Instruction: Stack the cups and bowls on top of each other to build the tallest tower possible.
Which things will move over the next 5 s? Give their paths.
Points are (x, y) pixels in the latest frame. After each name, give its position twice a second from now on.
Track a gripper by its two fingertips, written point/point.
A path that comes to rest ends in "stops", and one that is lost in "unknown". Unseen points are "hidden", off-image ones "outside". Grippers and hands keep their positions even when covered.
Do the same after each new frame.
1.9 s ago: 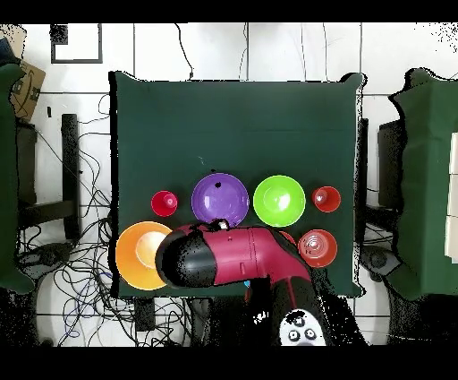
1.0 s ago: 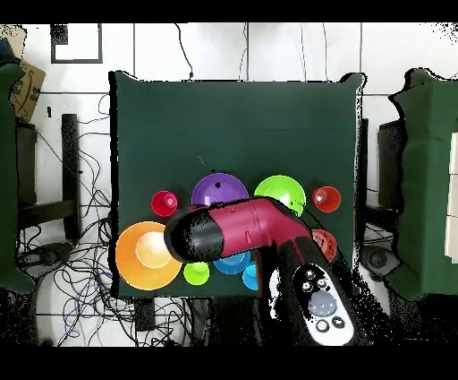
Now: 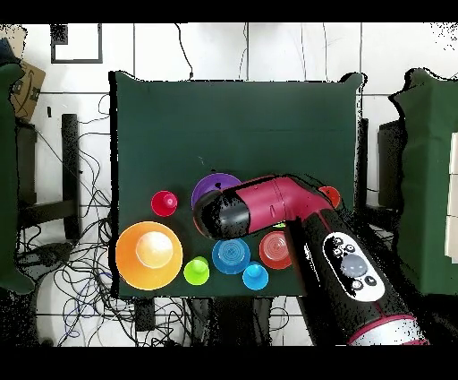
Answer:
gripper: (218, 207)/(231, 200) (216, 208)/(229, 200) (216, 205)/(229, 197) (220, 201)/(234, 194) (223, 195)/(236, 188) (226, 190)/(239, 183) (229, 184)/(242, 177) (231, 182)/(243, 174) (232, 180)/(244, 172) (234, 175)/(246, 167) (230, 175)/(241, 166)

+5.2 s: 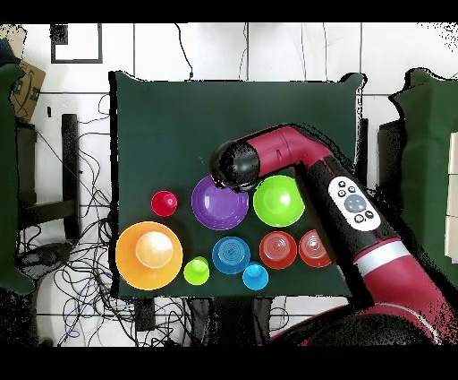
gripper: (226, 175)/(237, 166) (223, 178)/(233, 168) (226, 179)/(235, 170) (223, 185)/(231, 175) (220, 188)/(228, 178) (220, 188)/(227, 178) (218, 188)/(226, 178) (218, 188)/(226, 177) (226, 179)/(234, 169) (231, 174)/(240, 163) (222, 193)/(232, 182)

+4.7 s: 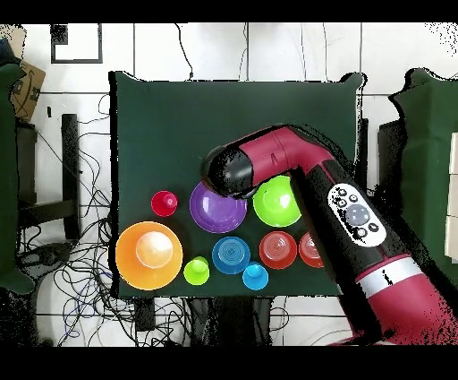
gripper: (227, 183)/(236, 171) (218, 201)/(227, 188) (208, 207)/(216, 194) (200, 205)/(208, 192) (192, 205)/(200, 192) (191, 209)/(199, 196) (198, 208)/(206, 195) (211, 210)/(220, 198) (230, 211)/(240, 199) (239, 215)/(248, 203) (243, 230)/(251, 219)

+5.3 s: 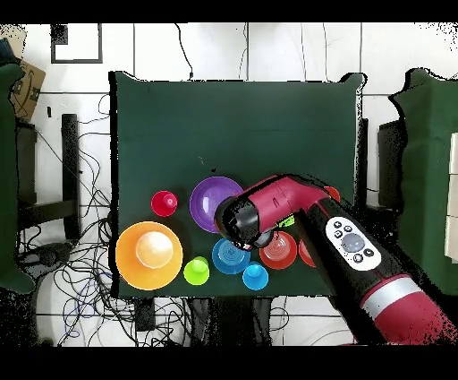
wide blue cup: (231, 255) (231, 255) (231, 255) (231, 255) (227, 258) (225, 259) (225, 259) (224, 260) (223, 261) (221, 263) (217, 265)
small green cup: (196, 271) (196, 271) (196, 271) (196, 271) (196, 271) (196, 271) (196, 272) (194, 275) (193, 276) (193, 280) (194, 287)
gripper: (249, 241)/(257, 229) (247, 247)/(254, 236) (245, 252)/(253, 242) (241, 256)/(248, 246) (236, 262)/(244, 251) (232, 260)/(240, 250) (228, 256)/(235, 246) (223, 255)/(230, 244) (222, 255)/(229, 244) (225, 251)/(226, 249) (225, 250)/(225, 250)

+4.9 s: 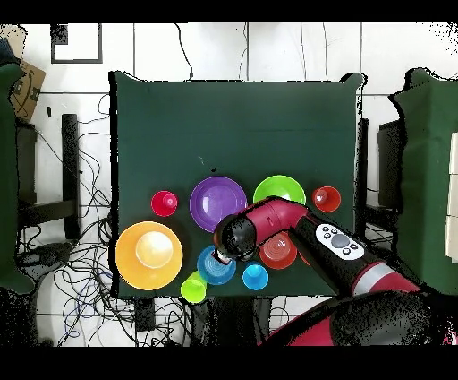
wide blue cup: (217, 265) (217, 265) (222, 261) (229, 258) (230, 255) (218, 246) (208, 231) (200, 209) (196, 185) (197, 167) (199, 154)
gripper: (225, 250)/(225, 250) (225, 250)/(225, 250) (230, 246)/(230, 246) (241, 242)/(241, 242) (243, 239)/(243, 239) (233, 230)/(233, 230) (223, 219)/(223, 219) (217, 192)/(217, 192) (212, 168)/(212, 168) (214, 152)/(214, 152) (215, 141)/(215, 141)

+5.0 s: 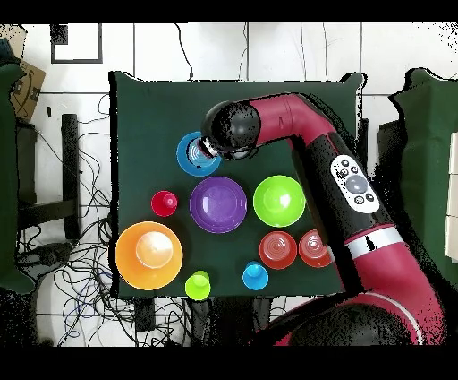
wide blue cup: (199, 154) (208, 151) (221, 147) (229, 148) (230, 152) (233, 152) (234, 146) stops
gripper: (217, 139)/(217, 139) (226, 137)/(226, 137) (239, 134)/(239, 134) (244, 136)/(244, 136) (244, 139)/(244, 139) (243, 144)/(253, 136) (248, 145)/(258, 136) (247, 145)/(258, 136) (244, 147)/(253, 137) (247, 153)/(254, 142) (249, 153)/(256, 141)

